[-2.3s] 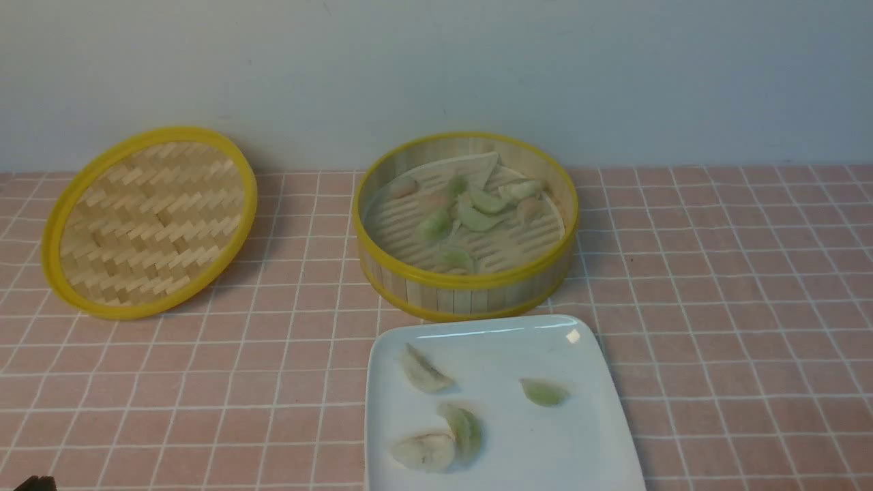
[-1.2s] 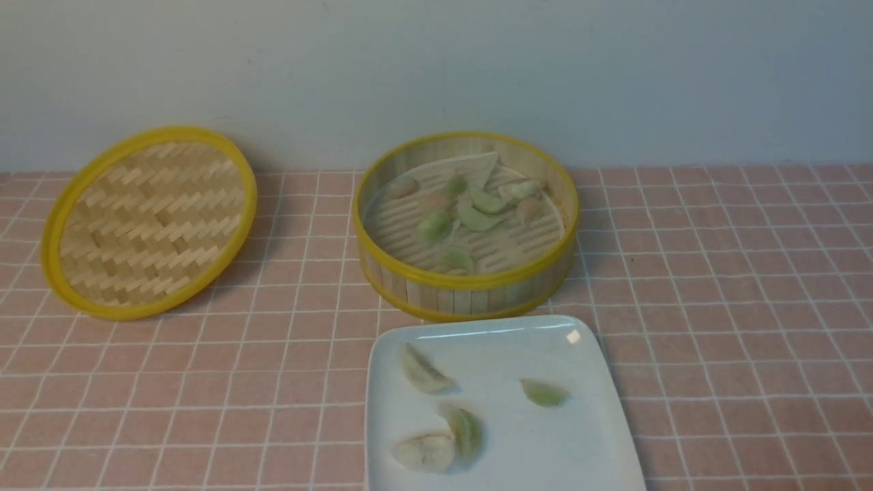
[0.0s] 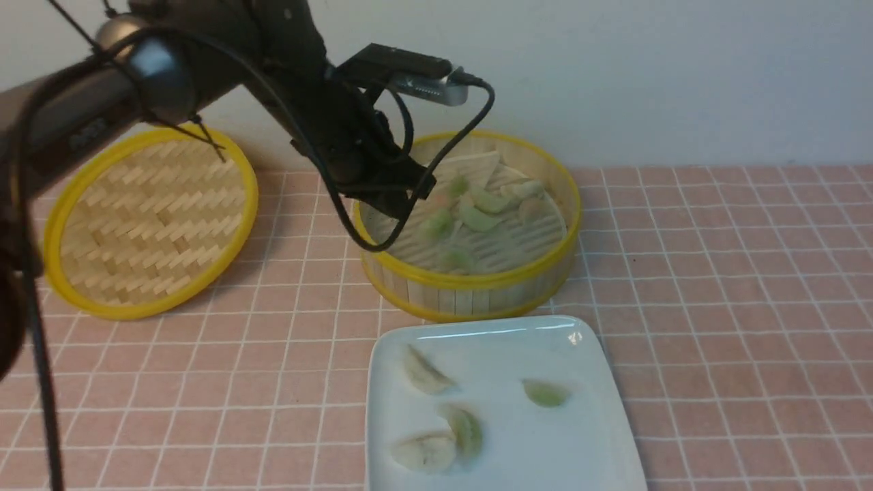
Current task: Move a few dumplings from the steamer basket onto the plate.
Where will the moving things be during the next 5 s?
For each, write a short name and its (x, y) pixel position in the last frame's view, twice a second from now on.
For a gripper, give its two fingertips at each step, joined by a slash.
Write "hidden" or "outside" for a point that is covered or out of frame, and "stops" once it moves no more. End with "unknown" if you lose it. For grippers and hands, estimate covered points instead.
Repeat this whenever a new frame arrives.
green dumpling: (457, 259) (457, 259) (457, 259) hidden (477, 256) (482, 251) hidden hidden (475, 222) (440, 246) (423, 370)
robot's left gripper: (404, 209)/(405, 209) (434, 225)/(464, 245) (439, 253)/(461, 268) (454, 263)/(463, 271) (461, 205)/(461, 205) (427, 210)/(427, 210) (463, 223)/(483, 242) (467, 239)/(487, 257) (461, 220)/(471, 228) (449, 208)/(461, 216) (426, 372)/(439, 381)
robot's right gripper: outside outside (868, 389)/(868, 389) (868, 393)/(868, 393) (863, 410)/(863, 410) (858, 422)/(858, 422) (856, 422)/(856, 422) (847, 423)/(847, 423) (837, 430)/(837, 430) (828, 432)/(828, 432) (828, 440)/(828, 440)

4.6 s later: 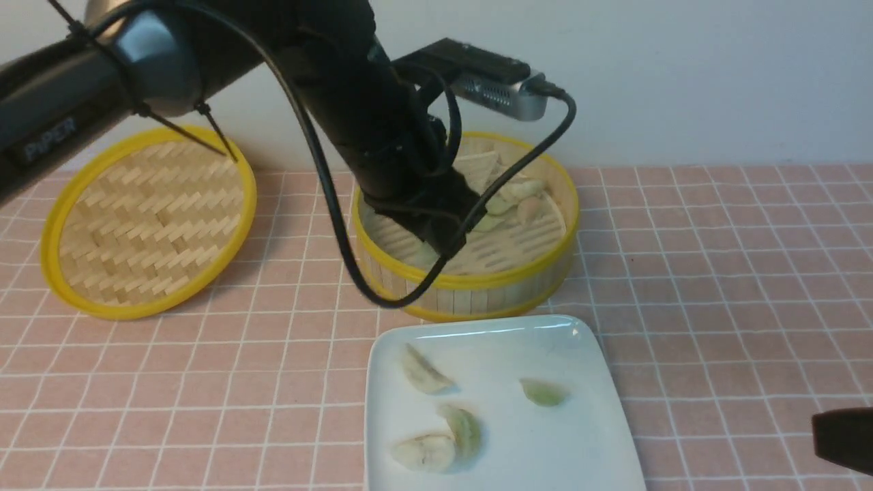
green dumpling: (431, 252) (421, 400) (462, 402) (486, 404) stops
pale pink dumpling: (529, 209) (529, 209) (529, 209) (529, 209) hidden hidden hidden (533, 147) (528, 300) (505, 378) (491, 389)
light green crescent dumpling: (475, 215) (475, 215) (475, 215) (475, 215) (477, 214) (479, 213) (488, 225) stops
robot's left gripper: (439, 241)/(452, 249) (436, 390)/(448, 399) (476, 361)/(510, 391) (403, 227)/(404, 227) (290, 293)/(290, 293) (244, 342)/(244, 342) (229, 356)/(229, 356) (230, 352)/(230, 352) (240, 343)/(240, 343) (242, 344)/(242, 344) (257, 315)/(257, 315)
robot's right gripper: (828, 436)/(828, 436) (828, 439)/(828, 439) (828, 388)/(828, 388) (698, 221)/(699, 221) (546, 185)/(562, 181) (508, 217)/(540, 198) (523, 211)/(536, 202) (510, 141)/(525, 136) (512, 339)/(529, 333) (479, 323)/(531, 308) (764, 171)/(764, 171)

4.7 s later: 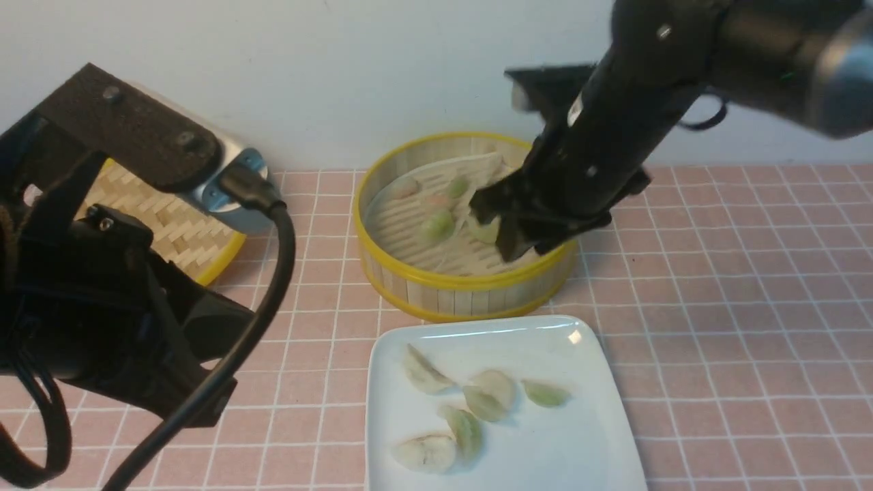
robot's left gripper: (245, 333)/(245, 333) (266, 298)/(266, 298) (273, 226)/(273, 226) (77, 317)/(77, 317) (46, 340)/(46, 340) (36, 467)/(36, 467) outside stops
robot's right gripper: (508, 248)/(536, 243) outside outside outside outside outside outside outside outside outside outside

